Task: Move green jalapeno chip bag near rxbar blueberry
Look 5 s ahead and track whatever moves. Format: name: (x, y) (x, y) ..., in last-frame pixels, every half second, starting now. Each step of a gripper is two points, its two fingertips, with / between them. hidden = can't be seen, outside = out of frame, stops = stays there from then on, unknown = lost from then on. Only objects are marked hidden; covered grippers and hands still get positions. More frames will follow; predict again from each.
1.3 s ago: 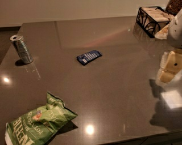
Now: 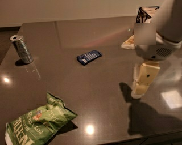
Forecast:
green jalapeno chip bag: (38, 124) (38, 124) (38, 124) (38, 124) (38, 124) (40, 121) (52, 109) (72, 89) (88, 75) (97, 68) (101, 64)
robot gripper: (136, 97)/(122, 46) (113, 113)/(98, 60) (90, 131)/(75, 72) (75, 139)/(62, 82) (64, 135)/(56, 89) (61, 117)/(58, 100) (68, 96)/(67, 91) (84, 79)/(83, 74) (99, 67)/(98, 62) (108, 61)/(107, 57) (111, 58)/(110, 54)

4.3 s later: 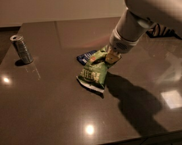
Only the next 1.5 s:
green jalapeno chip bag: (96, 69) (100, 65) (100, 64) (98, 64)
robot gripper: (107, 62)/(106, 57) (110, 59)/(109, 55) (111, 58)/(109, 54) (109, 61)/(110, 52)

